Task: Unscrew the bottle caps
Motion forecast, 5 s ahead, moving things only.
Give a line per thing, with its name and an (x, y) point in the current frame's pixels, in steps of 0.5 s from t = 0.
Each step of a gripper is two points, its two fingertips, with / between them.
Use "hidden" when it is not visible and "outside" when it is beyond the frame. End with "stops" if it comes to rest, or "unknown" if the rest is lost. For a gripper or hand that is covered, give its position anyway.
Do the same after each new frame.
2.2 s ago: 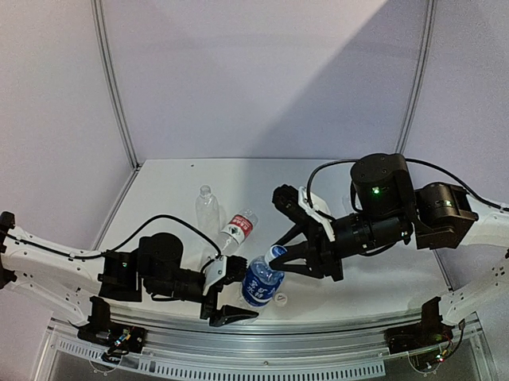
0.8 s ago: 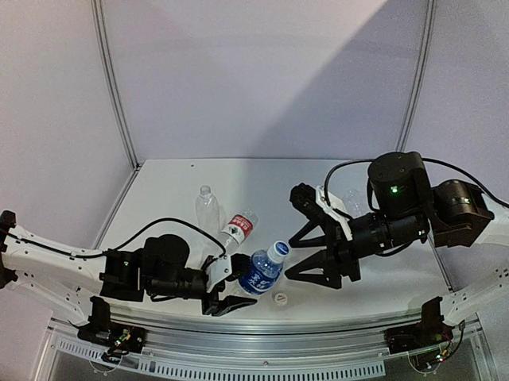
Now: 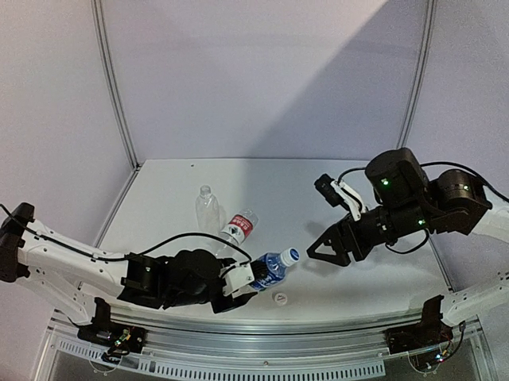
blue and white bottle cap: (291, 256) (294, 264) (296, 265) (297, 265) (297, 266) (297, 265) (296, 263) (296, 261) (300, 270) (302, 269) (301, 265)
robot's right gripper: (308, 254)/(323, 243) (294, 260)/(309, 254) (282, 269)/(295, 264) (290, 265)/(302, 261) (292, 265)/(303, 261) (291, 265)/(302, 262) (293, 265)/(299, 263) (295, 261)/(298, 252) (303, 275)/(299, 264) (313, 269)/(308, 237) (316, 213)/(332, 202)

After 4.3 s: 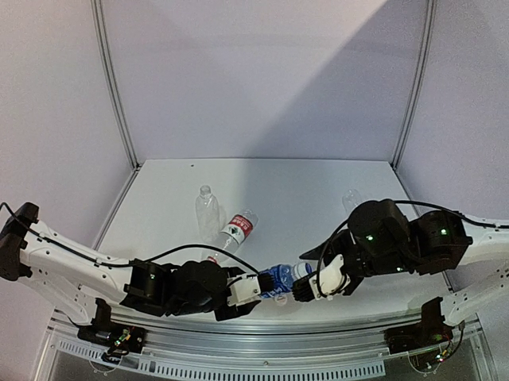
blue-labelled plastic bottle: (266, 283) (265, 280) (264, 276) (262, 272) (262, 273) (263, 273) (262, 272) (264, 275) (265, 277) (240, 249) (220, 226)
blue and white bottle cap: (303, 271) (301, 266) (300, 262) (298, 258) (298, 259) (300, 258) (297, 255) (305, 242) (315, 225) (314, 255) (312, 281)
robot's left gripper: (253, 280)/(258, 302) (251, 273)/(258, 294) (250, 269)/(257, 288) (249, 270)/(256, 288) (249, 270)/(256, 288) (250, 271)/(256, 287) (252, 273)/(258, 288) (255, 278)/(260, 293) (254, 277)/(258, 291) (231, 248)/(239, 260) (213, 234)/(223, 244)
robot's right gripper: (308, 275)/(301, 255) (317, 216)/(329, 189) (307, 243)/(321, 243) (291, 249)/(302, 254) (294, 256)/(303, 259) (298, 257)/(304, 257) (298, 261)/(297, 248) (308, 257)/(303, 245) (317, 231)/(318, 217) (320, 244)/(326, 237) (309, 284)/(315, 278)

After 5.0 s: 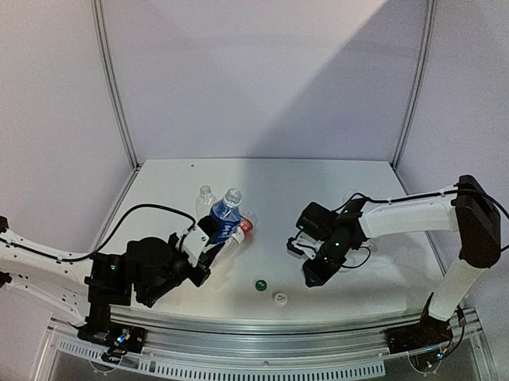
blue-labelled plastic bottle: (220, 225) (225, 232) (231, 238) (241, 249) (248, 256) (248, 257) (253, 239) (273, 210) (280, 207) (276, 204) (274, 206)
robot's left gripper: (213, 234)/(223, 244) (217, 237)/(226, 246) (223, 243)/(231, 252) (237, 257)/(243, 266) (243, 265)/(248, 274) (243, 266)/(247, 275) (234, 248)/(254, 280) (225, 239)/(249, 269) stops
robot's right gripper: (309, 284)/(315, 278) (304, 290)/(314, 281) (285, 259)/(294, 246) (266, 228)/(271, 216) (255, 225)/(259, 217) (250, 231)/(254, 224) (248, 220)/(253, 214) (266, 178)/(276, 174) (271, 180)/(280, 176) (266, 177)/(276, 173) (265, 179)/(277, 174)

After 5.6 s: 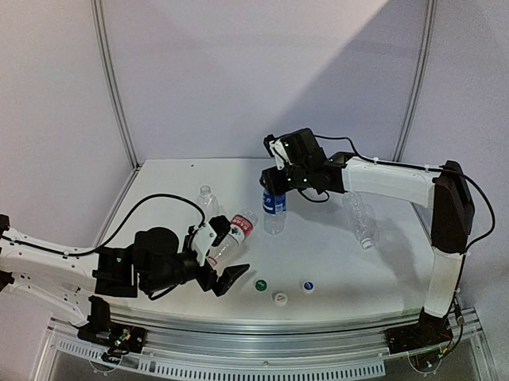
clear ribbed plastic bottle: (359, 217) (359, 217) (359, 217) (359, 217) (359, 217) (358, 218) (356, 219) (360, 217) (344, 251) (327, 286) (311, 298)
white bottle cap: (367, 244) (367, 244) (367, 244) (367, 244) (367, 244) (366, 244) (361, 246) (371, 253) (370, 289) (367, 319) (354, 327)
robot's left gripper: (223, 236)/(248, 266) (224, 236)/(248, 267) (221, 234)/(246, 264) (216, 229)/(242, 258) (217, 231)/(243, 260) (218, 232)/(244, 261) (217, 231)/(243, 261) (225, 238)/(249, 270) (255, 269)/(265, 307) (307, 269)/(305, 307) (303, 280)/(295, 319)
robot's right gripper: (262, 181)/(278, 175) (262, 176)/(283, 168) (293, 157)/(325, 148) (330, 178)/(359, 171) (337, 203)/(364, 196) (347, 219)/(372, 214) (348, 229)/(362, 226) (353, 224)/(367, 223) (347, 262)/(357, 259) (330, 310)/(338, 301) (314, 322)/(321, 310)

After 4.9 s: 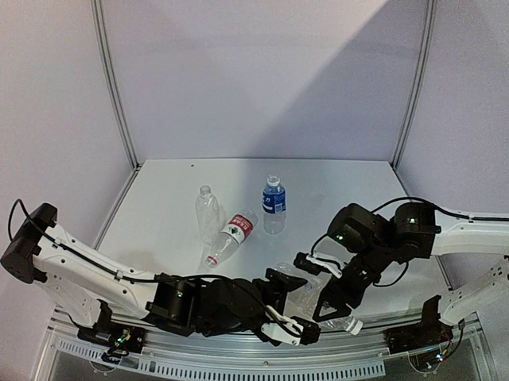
clear ribbed plastic bottle: (312, 297) (306, 302) (301, 293) (261, 257) (252, 247) (251, 247) (251, 249) (253, 252) (265, 269) (265, 286) (265, 273)
white bottle cap: (355, 326) (350, 331) (345, 317) (297, 246) (283, 225) (282, 225) (283, 226) (285, 230) (300, 244) (299, 262) (298, 249)
robot's left gripper: (304, 280)/(295, 320) (303, 281)/(294, 315) (294, 273)/(290, 300) (245, 246)/(256, 272) (240, 239)/(254, 261) (243, 242)/(255, 263) (244, 243)/(256, 264) (246, 247)/(257, 267) (268, 274)/(271, 295) (266, 289)/(267, 308) (267, 274)/(270, 294)
robot's right gripper: (315, 320)/(323, 308) (309, 328)/(316, 315) (304, 318)/(316, 294) (294, 225)/(314, 210) (295, 222)/(310, 214) (283, 224)/(297, 225) (281, 227)/(290, 229) (284, 230)/(290, 228) (304, 254)/(303, 241) (307, 266)/(297, 243) (301, 259)/(300, 228)

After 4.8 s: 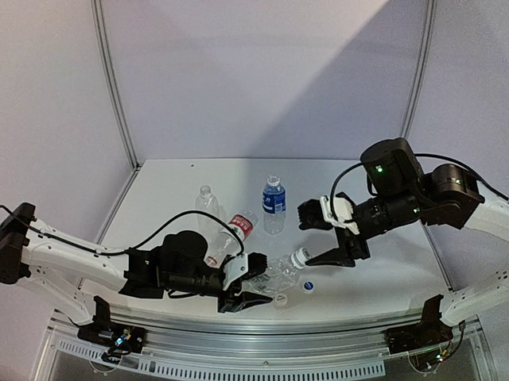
clear ribbed plastic bottle: (268, 280) (259, 258) (260, 261) (262, 268) (262, 268) (262, 268) (277, 269) (285, 283) (276, 324) (263, 308) (246, 247)
white bottle cap: (301, 256) (290, 234) (295, 243) (301, 255) (301, 255) (301, 256) (316, 253) (327, 262) (337, 247) (335, 220) (331, 229)
robot's left gripper: (269, 280)/(271, 301) (254, 256)/(261, 275) (253, 260)/(260, 279) (253, 257)/(260, 274) (253, 256)/(260, 274) (253, 257)/(260, 274) (272, 267)/(278, 285) (288, 292)/(286, 312) (270, 351)/(255, 364) (265, 312)/(259, 330) (240, 240)/(248, 254)
robot's right gripper: (307, 263)/(301, 228) (289, 263)/(298, 246) (292, 241)/(304, 246) (293, 238)/(306, 244) (296, 245)/(307, 248) (297, 256)/(304, 258) (313, 254)/(317, 248) (332, 270)/(328, 255) (338, 252)/(336, 236) (333, 223)/(336, 210) (322, 232)/(330, 225)

